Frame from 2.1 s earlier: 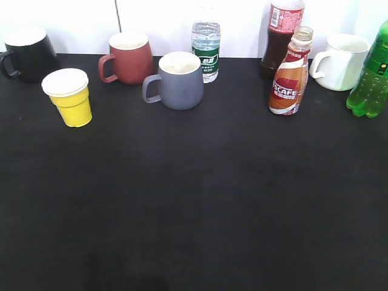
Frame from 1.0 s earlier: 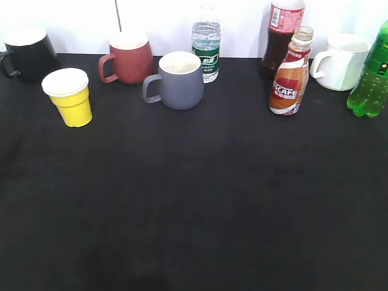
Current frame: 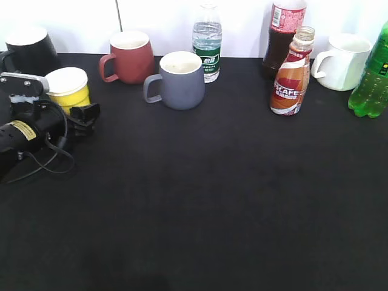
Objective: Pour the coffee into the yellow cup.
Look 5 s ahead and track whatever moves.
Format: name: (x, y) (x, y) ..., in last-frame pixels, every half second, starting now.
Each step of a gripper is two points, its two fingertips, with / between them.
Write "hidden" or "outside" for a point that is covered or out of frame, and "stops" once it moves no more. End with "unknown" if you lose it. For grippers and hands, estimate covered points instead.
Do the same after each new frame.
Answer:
yellow paper cup: (69, 96) (149, 83) (182, 91) (186, 95) (186, 95) (186, 95) (192, 98) (243, 106) (258, 108) (257, 103) (258, 104)
Nescafe coffee bottle: (290, 75) (290, 75) (290, 75) (290, 75) (290, 75) (290, 73) (315, 58) (324, 51) (326, 40) (332, 43) (327, 47)
robot's left gripper: (76, 106)/(98, 109) (153, 85)/(165, 98) (197, 108)/(206, 127) (197, 108)/(206, 127) (197, 108)/(205, 127) (197, 108)/(205, 127) (197, 108)/(205, 127) (259, 119)/(270, 143) (258, 123)/(270, 147) (257, 118)/(270, 141) (259, 119)/(272, 142)
robot's right gripper: outside outside outside outside (278, 110)/(312, 107) (267, 93)/(298, 91) (276, 94)/(303, 91) (305, 80)/(338, 52) (312, 61)/(337, 20) (330, 59)/(352, 18) (333, 59)/(351, 17)

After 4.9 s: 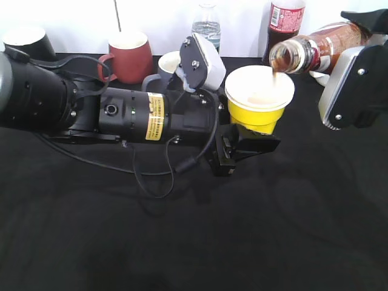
yellow paper cup: (258, 104) (259, 103) (260, 109) (260, 113) (258, 109) (253, 101) (171, 56) (98, 52) (85, 69) (87, 80) (89, 87)
Nescafe coffee bottle: (327, 47) (327, 49) (328, 47) (329, 45) (334, 40) (348, 29) (352, 25) (348, 31) (344, 35) (342, 39) (334, 48)
robot's left gripper: (259, 119)/(272, 142) (260, 119)/(273, 142) (261, 128)/(273, 152) (261, 129)/(272, 153) (261, 129)/(272, 153) (260, 126)/(272, 149) (184, 80)/(198, 93) (89, 60)/(105, 67) (93, 88)/(109, 96) (95, 96)/(112, 103) (78, 101)/(100, 110)
robot's right gripper: (332, 59)/(350, 17) (338, 59)/(353, 17) (340, 53)/(355, 11) (342, 50)/(356, 8) (344, 49)/(355, 7) (319, 68)/(350, 33) (317, 54)/(354, 40) (317, 53)/(355, 39) (311, 57)/(348, 43) (313, 55)/(350, 42) (297, 86)/(330, 78)

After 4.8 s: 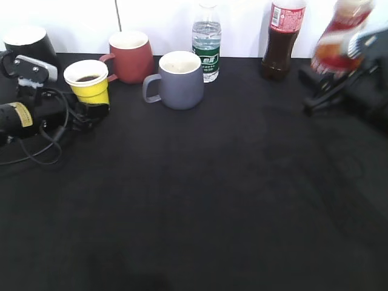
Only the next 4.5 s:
Nescafe coffee bottle: (341, 42) (319, 62) (298, 81) (298, 81) (295, 86) (292, 88) (289, 90) stops
robot's left gripper: (84, 99)/(106, 108) (65, 92)/(89, 102) (59, 86)/(84, 97) (59, 86)/(84, 96) (59, 87)/(83, 97) (53, 109)/(82, 117) outside/(1, 140) outside stops
robot's right gripper: (306, 72)/(341, 62) (273, 99)/(301, 96) (274, 107)/(302, 106) (272, 114)/(301, 114) (270, 122)/(301, 122) (270, 145)/(302, 144) (304, 163)/(341, 160) outside outside outside

